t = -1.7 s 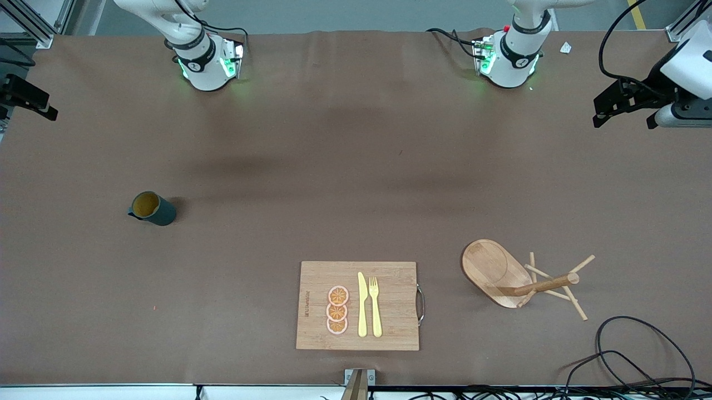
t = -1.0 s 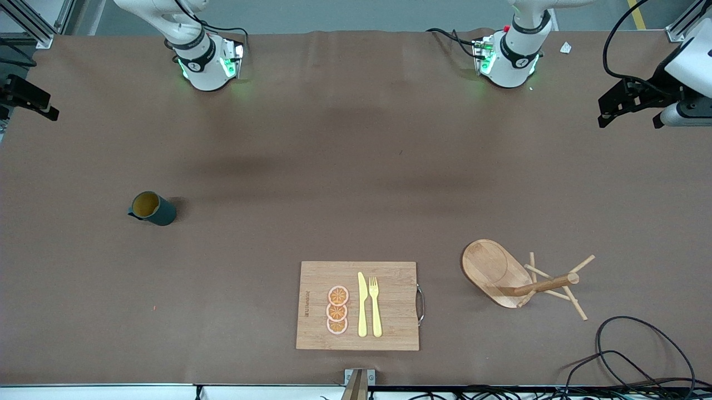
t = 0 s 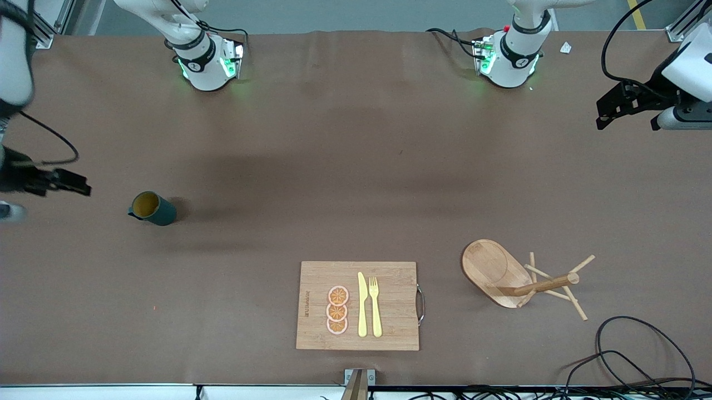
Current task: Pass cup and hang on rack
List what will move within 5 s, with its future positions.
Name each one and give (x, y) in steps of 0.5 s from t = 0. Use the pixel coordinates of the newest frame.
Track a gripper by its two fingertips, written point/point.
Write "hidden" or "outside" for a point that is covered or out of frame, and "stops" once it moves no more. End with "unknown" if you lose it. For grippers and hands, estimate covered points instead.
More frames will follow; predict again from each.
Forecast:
dark teal mug: (154, 208) (154, 208) (154, 208) (155, 208) (160, 207) (234, 197) (308, 189) (343, 189) (365, 188) stops
robot's left gripper: (600, 126)/(650, 127) (600, 126)/(651, 127) (597, 132)/(647, 132) (596, 135)/(645, 136) (595, 138)/(644, 138) (597, 141)/(646, 141) (598, 142)/(647, 142) (595, 145)/(644, 145) (592, 148)/(640, 149) (577, 152)/(624, 152) (526, 158)/(570, 155)
robot's right gripper: (45, 192)/(87, 191) (94, 233)/(126, 219) (118, 225)/(145, 209) (136, 220)/(148, 213) (146, 215)/(147, 214) (209, 203)/(211, 203) (294, 192)/(295, 191) (341, 199)/(343, 199) (355, 190)/(356, 190) (349, 193)/(361, 191) (323, 198)/(355, 193)

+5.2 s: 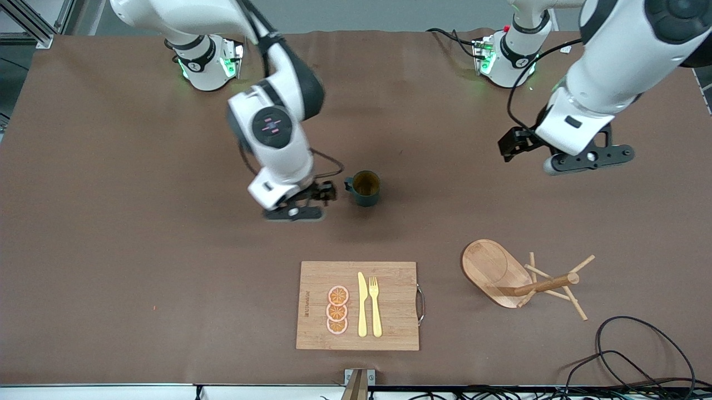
dark teal mug: (365, 188) (365, 188) (365, 188) (365, 188) (365, 188) (365, 188) (365, 188) (365, 188) (363, 187) (367, 190) (395, 201)
robot's left gripper: (506, 158)/(549, 152) (435, 158)/(472, 143) (369, 166)/(399, 144) (344, 178)/(370, 158) (333, 179)/(358, 162) (333, 186)/(356, 168) (337, 192)/(358, 174) (347, 185)/(357, 175) (353, 182)/(359, 176) (347, 179)/(352, 174) (372, 191)/(377, 185)
robot's right gripper: (289, 204)/(323, 203) (202, 212)/(238, 211) (108, 190)/(145, 189) (60, 169)/(102, 170) (39, 167)/(83, 169) (42, 161)/(86, 163) (48, 152)/(91, 156) (43, 140)/(85, 145) (37, 130)/(81, 134) (28, 119)/(73, 123) (21, 115)/(68, 117)

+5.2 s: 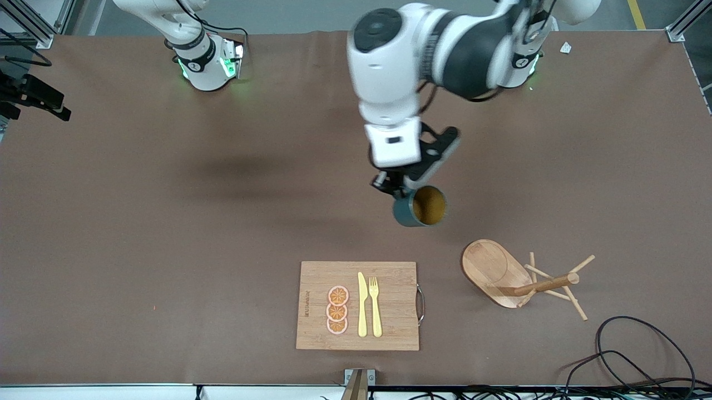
dark teal mug: (419, 207) (480, 227) (502, 239) (505, 244) (507, 250) (515, 255) (526, 261) (531, 269) (533, 271) (524, 268) (524, 270)
robot's left gripper: (399, 195)/(405, 189) (467, 216)/(472, 209) (501, 229)/(505, 222) (516, 233)/(518, 225) (517, 245)/(518, 237) (527, 251)/(527, 243) (540, 257)/(540, 249) (545, 264)/(544, 256) (548, 267)/(547, 259) (551, 279)/(547, 258) (570, 289)/(559, 250)

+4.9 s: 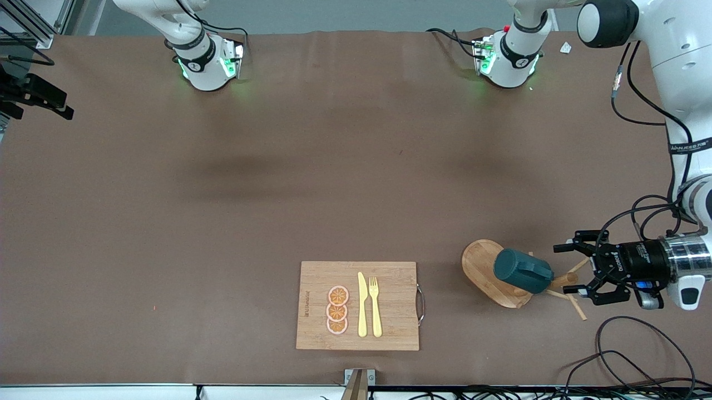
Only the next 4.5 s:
robot's left gripper: (564, 289)/(554, 251) (582, 279)/(572, 241) (555, 249)/(560, 216) (561, 232)/(586, 207) (611, 203)/(653, 190) (622, 170)/(667, 163) (604, 155)/(649, 151) (591, 138)/(636, 135) (597, 132)/(643, 129) (595, 129)/(641, 128)

